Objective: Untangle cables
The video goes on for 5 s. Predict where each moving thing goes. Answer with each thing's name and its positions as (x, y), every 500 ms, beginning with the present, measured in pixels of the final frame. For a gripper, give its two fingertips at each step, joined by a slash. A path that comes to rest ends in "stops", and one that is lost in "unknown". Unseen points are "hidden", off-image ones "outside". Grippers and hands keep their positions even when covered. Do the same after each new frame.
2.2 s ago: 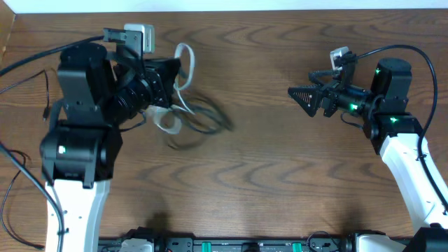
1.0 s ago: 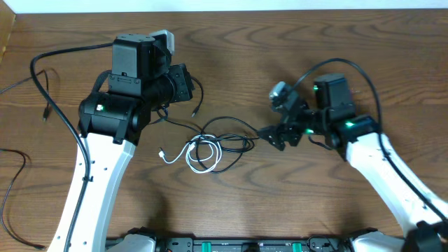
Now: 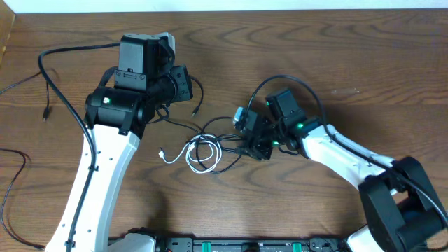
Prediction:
white cable: (198, 153) (197, 149) (230, 90) (244, 83) (252, 65) (252, 67) (252, 70) (252, 75) (265, 74) stops
black cable: (214, 136) (214, 133) (242, 77) (258, 71) (268, 56) (267, 57) (266, 59) (268, 66) (278, 67) stops
robot's left gripper: (185, 78)/(187, 78) (185, 79)/(187, 79) (186, 80)/(187, 80) (203, 85)/(226, 89) (227, 84)/(254, 108) (240, 72)/(262, 102) (254, 79)/(256, 81) (249, 76)/(250, 77) (185, 54)/(186, 55) (207, 61)/(234, 87) (255, 83)/(272, 115)
robot's right gripper: (236, 149)/(241, 136) (237, 135)/(237, 135) (265, 79)/(265, 79) (277, 63)/(277, 63) (292, 44)/(292, 44) (288, 47)/(288, 47) (289, 49)/(289, 49) (295, 55)/(295, 55) (311, 55)/(311, 55) (308, 55)/(308, 55) (307, 56)/(307, 56)

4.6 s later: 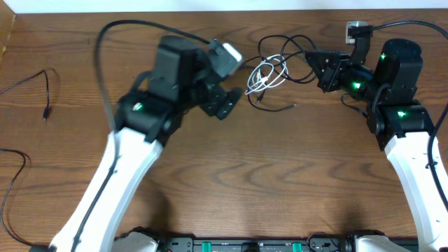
white cable: (267, 74) (265, 76) (262, 79) (264, 78) (269, 74) (278, 79) (281, 80) (284, 78) (284, 78) (279, 85) (270, 105)
black cable: (279, 68) (277, 69) (274, 72) (280, 73) (296, 73) (294, 72) (293, 71) (290, 69) (290, 68) (287, 72) (280, 85)
robot's left gripper: (216, 65)/(243, 92) (262, 84)/(277, 118) (274, 84)/(280, 99) (276, 89)/(277, 91) (269, 74)/(269, 76) (261, 71)/(261, 72) (263, 88)/(264, 89) (265, 166)/(264, 168) (259, 181)/(259, 183) (243, 106)/(244, 107) (234, 72)/(245, 98)
robot's right gripper: (308, 55)/(308, 55) (306, 56)/(306, 56) (300, 59)/(300, 59) (300, 60)/(300, 60) (323, 57)/(323, 57) (324, 57)/(324, 57) (324, 57)/(324, 57) (325, 54)/(325, 54) (325, 54)/(325, 54) (317, 57)/(317, 57) (303, 77)/(303, 77)

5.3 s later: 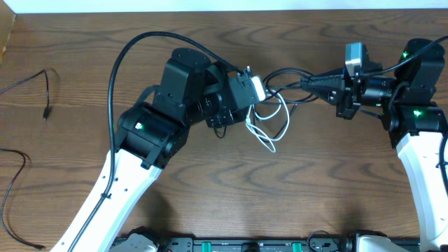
white cable: (267, 119) (267, 122) (260, 120) (235, 102) (253, 101) (258, 101) (262, 104) (272, 114) (286, 112) (293, 104) (296, 97)
black cable: (274, 96) (273, 99) (265, 97) (240, 81) (254, 78) (255, 79) (253, 83) (258, 95) (268, 108) (276, 101) (278, 97)
robot's left gripper: (239, 70)/(249, 101) (259, 92)/(260, 98) (253, 80)/(254, 81) (227, 54)/(228, 55) (240, 45)/(241, 47) (243, 42)/(244, 44) (269, 58)/(270, 60) (252, 47)/(253, 48) (191, 40)/(193, 40) (235, 60)/(257, 89) (250, 70)/(267, 100)
robot's right gripper: (302, 85)/(302, 85) (302, 89)/(302, 89) (302, 87)/(303, 76) (298, 89)/(311, 59) (281, 98)/(291, 70) (268, 105)/(275, 76) (266, 104)/(271, 78) (273, 88)/(273, 88) (297, 80)/(297, 80) (299, 71)/(299, 71) (303, 60)/(303, 60)

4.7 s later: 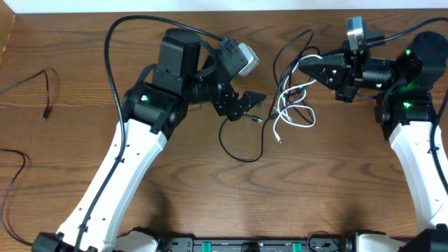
white cable: (295, 101) (297, 95) (297, 94) (297, 94) (294, 95) (300, 94) (311, 84) (297, 74) (198, 85) (241, 93) (257, 101)
black cable: (277, 98) (278, 96) (279, 95) (280, 95) (282, 95) (274, 103) (249, 103) (213, 103) (182, 117) (215, 94) (227, 93)
robot's left gripper: (246, 67)/(265, 97) (252, 71)/(269, 101) (265, 79)/(279, 110) (271, 81)/(285, 111) (281, 87)/(282, 89) (264, 88)/(265, 89) (211, 85)/(212, 86) (170, 78)/(171, 78) (167, 75)/(168, 75) (217, 61)/(217, 62) (224, 58)/(225, 59)
robot's right gripper: (300, 66)/(300, 66) (304, 58)/(304, 58) (303, 56)/(303, 56) (303, 57)/(303, 57) (302, 62)/(302, 62) (306, 62)/(306, 62) (339, 45)/(339, 45) (383, 35)/(383, 35) (413, 37)/(413, 37) (353, 53)/(353, 53) (292, 73)/(292, 73)

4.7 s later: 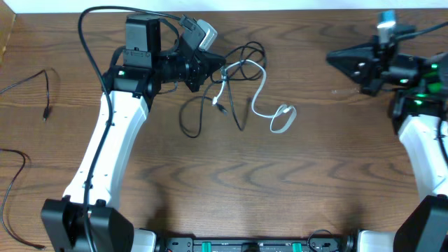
white cable: (259, 96) (255, 105) (251, 114) (252, 113) (252, 113) (250, 114) (247, 116) (247, 116) (253, 111) (257, 107) (256, 109)
black cable: (228, 85) (226, 97) (223, 110) stops
robot's left gripper: (224, 59)/(224, 60) (224, 58)/(225, 59) (224, 56)/(225, 57) (225, 55)/(226, 56) (225, 57)/(226, 58) (225, 57)/(226, 58) (225, 57)/(226, 58) (225, 57)/(226, 58) (225, 61)/(226, 62) (229, 83)/(246, 107) (217, 77)/(235, 100)
robot's right gripper: (325, 60)/(325, 60) (282, 81)/(282, 81) (281, 81)/(281, 81) (278, 78)/(278, 78) (258, 98)/(275, 89) (248, 122)/(265, 110) (246, 135)/(264, 120) (255, 134)/(255, 134) (256, 120)/(256, 120) (279, 96)/(279, 96) (277, 97)/(277, 97)

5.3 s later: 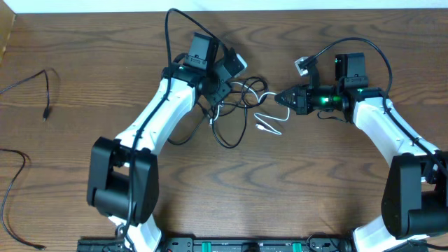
white cable: (256, 109) (265, 91) (232, 100) (241, 106) (245, 107) (245, 107) (245, 107) (244, 106) (242, 101) (256, 90) (286, 80)
black cable: (223, 112) (222, 112) (203, 110) (216, 109) (221, 108) (221, 108) (221, 108) (221, 108) (220, 107) (220, 106) (224, 106)
robot's left gripper: (222, 83)/(225, 88) (218, 97)/(219, 97) (178, 96)/(179, 96) (213, 94)/(214, 95) (217, 93)/(218, 94) (217, 91)/(218, 92) (217, 90)/(218, 91) (217, 89)/(218, 90) (214, 88)/(214, 89) (202, 85)/(203, 86) (202, 85)/(203, 86)
robot's right gripper: (276, 97)/(276, 97) (290, 70)/(290, 70) (372, 33)/(372, 33) (330, 54)/(329, 53) (259, 83)/(267, 88) (241, 103)/(255, 109) (235, 99)/(252, 102) (235, 96)/(237, 97) (234, 93)/(234, 93) (267, 74)/(267, 74) (327, 50)/(327, 50)

